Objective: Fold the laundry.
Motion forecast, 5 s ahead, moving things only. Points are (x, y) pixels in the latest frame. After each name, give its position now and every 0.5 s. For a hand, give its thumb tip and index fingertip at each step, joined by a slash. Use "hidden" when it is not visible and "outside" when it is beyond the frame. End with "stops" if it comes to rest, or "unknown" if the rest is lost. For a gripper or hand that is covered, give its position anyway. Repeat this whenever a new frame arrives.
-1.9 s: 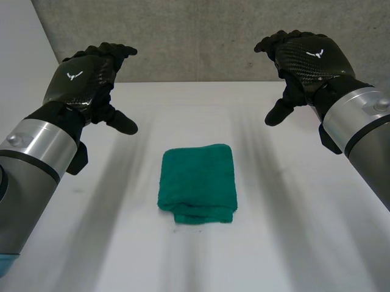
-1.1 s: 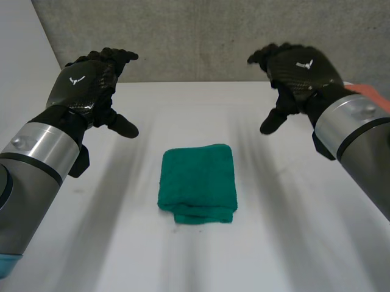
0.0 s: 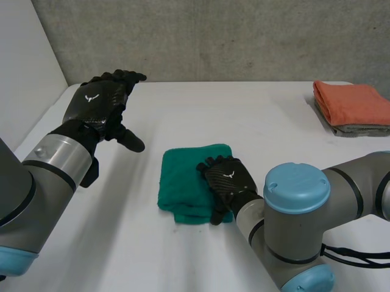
right robot hand: (214, 222)/(198, 168) (208, 227)/(191, 173) (207, 227)/(189, 175) (207, 226)/(189, 174) (207, 225)/(188, 173) (207, 223)/(188, 171) (207, 222)/(188, 170) (206, 220)/(188, 169) (206, 219)/(188, 168) stops

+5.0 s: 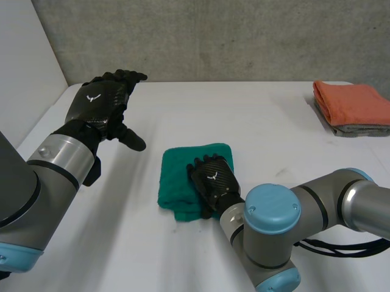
right robot hand: (205, 216)/(188, 168) (205, 212)/(189, 169) (205, 209)/(190, 170) (204, 206)/(190, 171) (203, 202)/(189, 171) (204, 204)/(189, 171) (205, 208)/(190, 173) (205, 207)/(190, 172) (204, 205)/(189, 170) (203, 204)/(188, 170) (201, 200)/(188, 171)

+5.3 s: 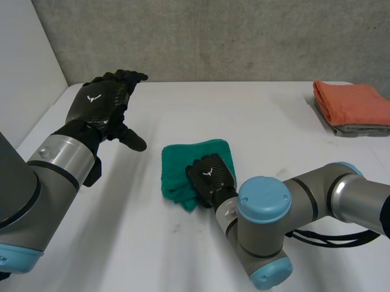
green towel: (198, 173) (210, 137) (277, 104) (303, 102) (360, 57) (362, 93) (364, 87) (367, 57) (363, 61) (364, 47) (364, 32)
left robot hand: (145, 148)/(147, 77) (144, 146)/(146, 75) (142, 144)/(143, 73) (141, 144)/(142, 75) (143, 147)/(144, 81) (143, 148)/(144, 83) (143, 148)/(144, 83) (143, 148)/(144, 84) (144, 151)/(144, 87) stops
right robot hand: (200, 198)/(187, 171) (221, 140)/(208, 110) (289, 95)/(278, 67) (314, 94)/(307, 68) (375, 62)/(373, 29) (380, 101)/(376, 76) (375, 106)/(370, 82) outside (386, 56)/(386, 30) (383, 49)/(383, 20) (377, 46)/(377, 14)

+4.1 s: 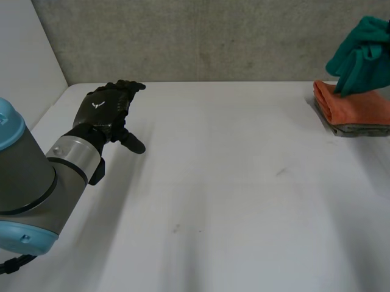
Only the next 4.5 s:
green towel: (364, 58) (364, 44) (364, 29) (364, 22) (364, 44) (364, 66) (320, 91) (308, 68) (338, 64) (360, 97)
right robot hand: (388, 51)/(388, 26) (382, 48)/(382, 19) (376, 46)/(376, 13) (373, 46)/(371, 10) (379, 58)/(375, 26) (385, 69)/(380, 42) (335, 80)/(327, 50) (324, 59)/(313, 32) (354, 68)/(345, 42) (372, 111)/(365, 85)

